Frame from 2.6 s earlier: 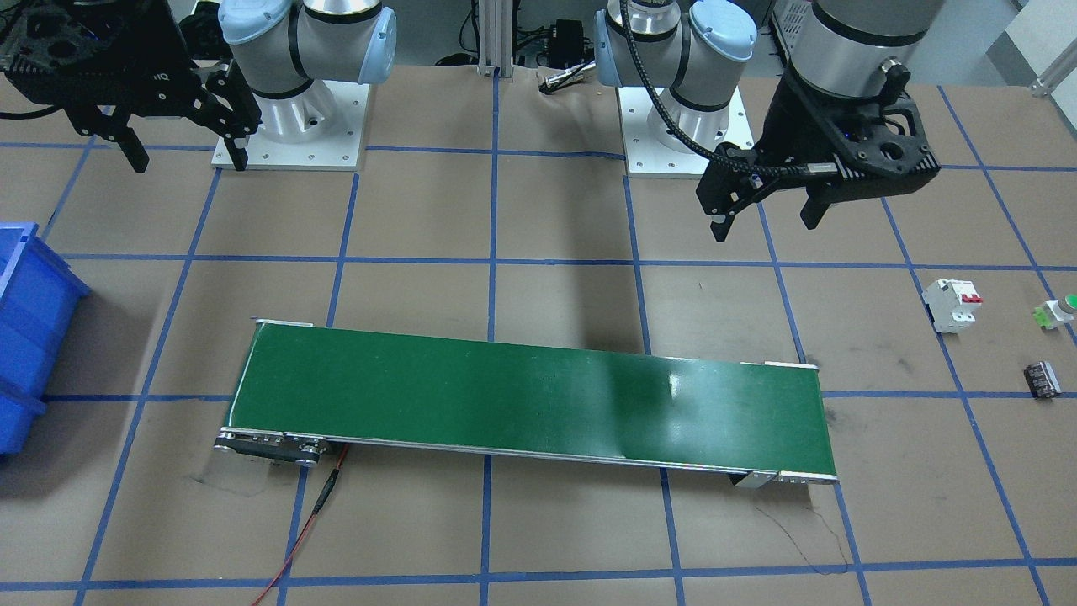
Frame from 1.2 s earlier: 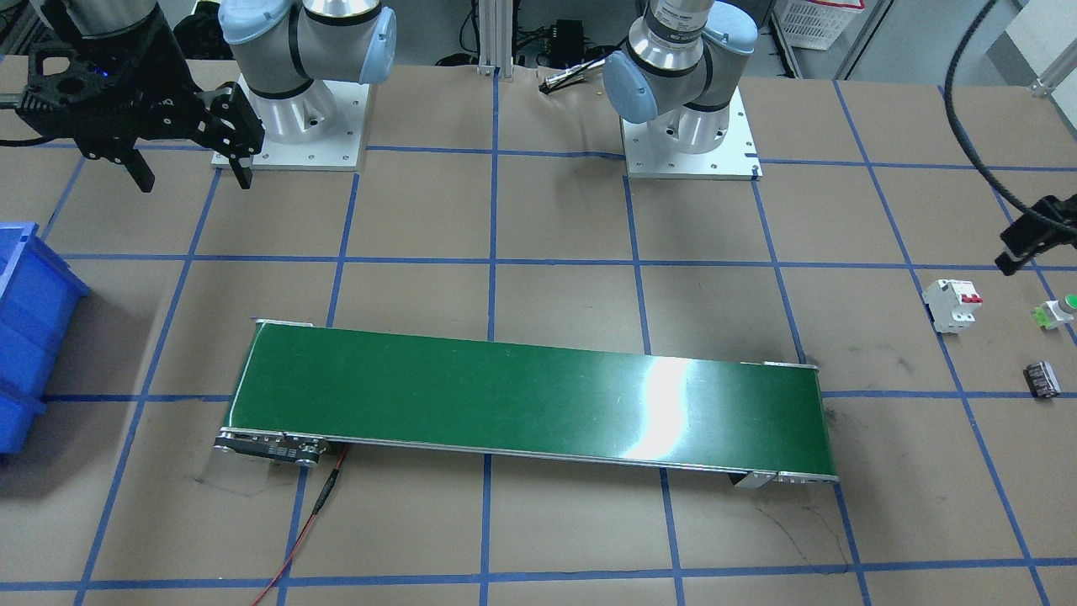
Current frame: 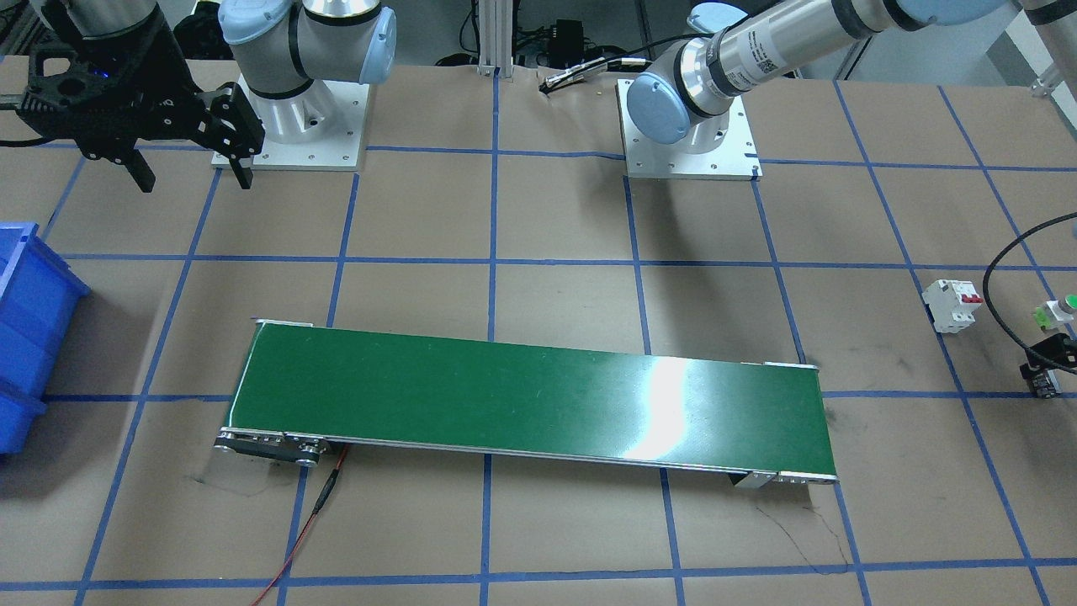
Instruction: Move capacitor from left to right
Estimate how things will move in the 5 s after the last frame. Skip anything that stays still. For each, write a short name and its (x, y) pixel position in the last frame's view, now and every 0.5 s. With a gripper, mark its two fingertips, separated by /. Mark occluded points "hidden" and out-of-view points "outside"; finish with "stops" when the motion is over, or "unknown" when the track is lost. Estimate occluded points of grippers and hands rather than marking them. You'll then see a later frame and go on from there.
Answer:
small dark cylindrical capacitor: (1042, 380) (1042, 380) (1042, 380) (1042, 380) (1039, 373) (1033, 349) (935, 362) (845, 386) (803, 407) (780, 411) (754, 414)
robot's left gripper: outside/(1023, 375) outside/(1025, 380) (1063, 389)/(1022, 384) (1055, 388)/(1023, 384) (1064, 375)/(1042, 372) (1055, 348)/(1030, 347) (942, 380)/(915, 379) (840, 401)/(815, 400) (811, 423)/(788, 421) (791, 421)/(769, 420) (776, 419)/(735, 419)

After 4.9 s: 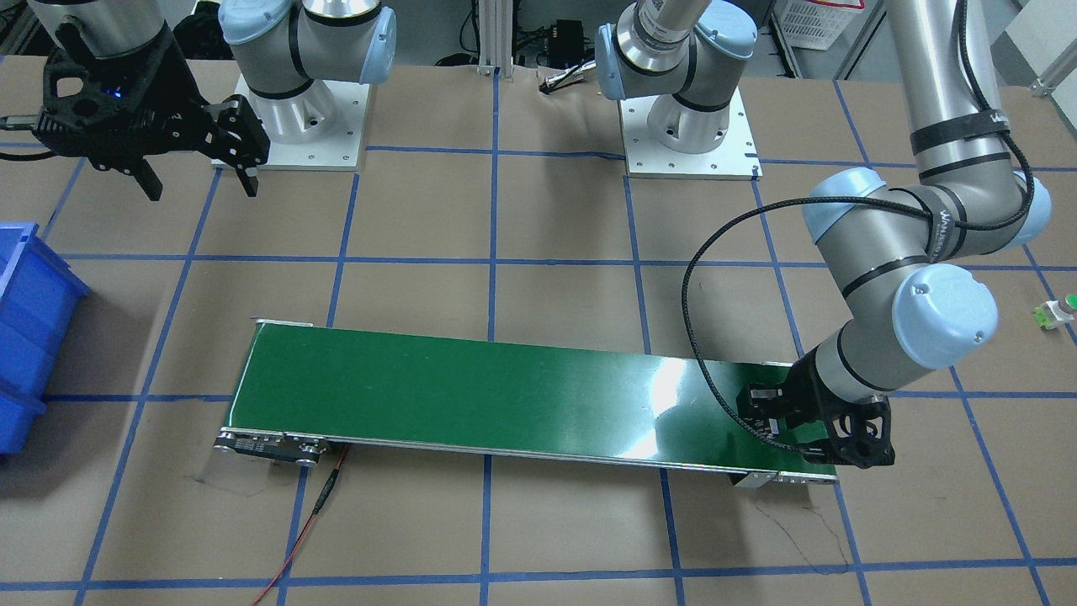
small dark cylindrical capacitor: (761, 414) (729, 413) (697, 411) (665, 409) (633, 406) (601, 404) (569, 401) (537, 398) (507, 395) (477, 393) (446, 391)
robot's left gripper: (780, 421)/(747, 420) (768, 375)/(702, 376) (760, 256)/(682, 259) (740, 228)/(661, 226) stops
robot's right gripper: (252, 192)/(163, 196) (254, 208)/(165, 213) (295, 307)/(218, 317) (353, 359)/(293, 384) (330, 364)/(271, 388) (328, 361)/(270, 384) (337, 361)/(281, 382) (349, 368)/(296, 383) (351, 367)/(299, 382) (349, 374)/(296, 389) (349, 377)/(296, 392)

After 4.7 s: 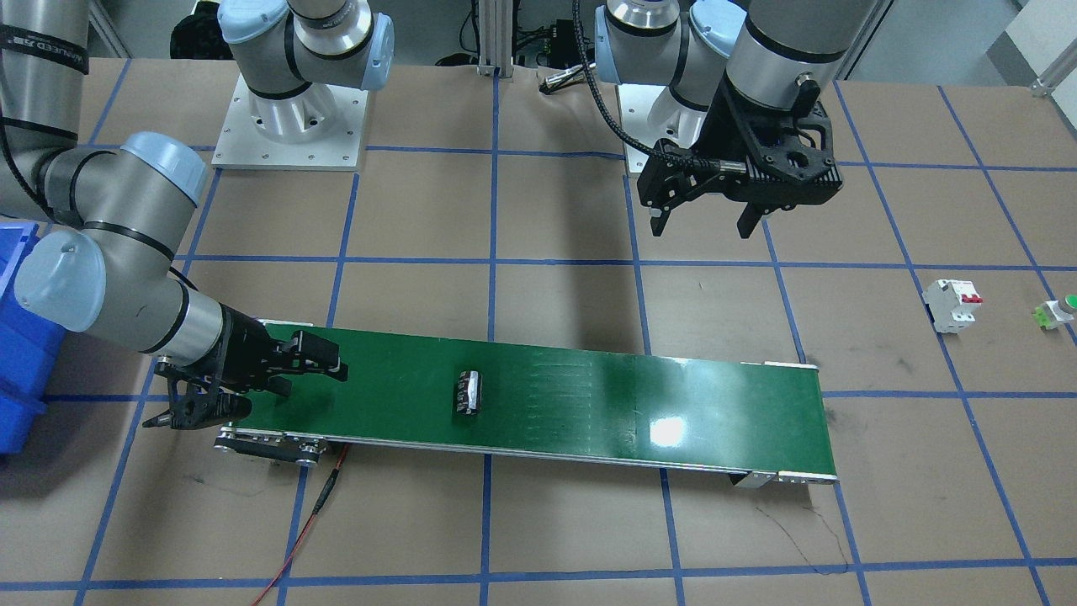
small dark cylindrical capacitor: (468, 392) (436, 390) (404, 388) (372, 385) (338, 383) (308, 382) (283, 382) (258, 382) hidden hidden hidden
robot's right gripper: (349, 376)/(296, 391) (349, 377)/(296, 392) (349, 377)/(296, 392) (349, 377)/(296, 392) (349, 376)/(296, 391) (341, 377)/(291, 390) (327, 383)/(305, 388) (300, 395)/(278, 400) (158, 382)/(128, 389) outside outside

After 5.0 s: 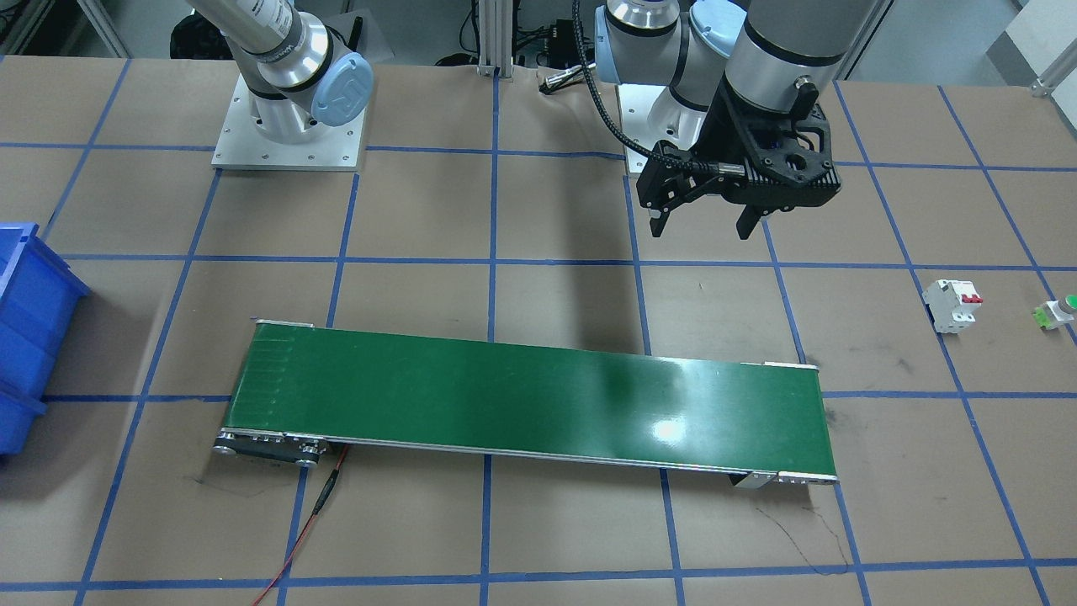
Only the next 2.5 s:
robot's right gripper: outside outside outside (101, 256)/(5, 287) (310, 225)/(220, 244) (352, 218)/(264, 235)

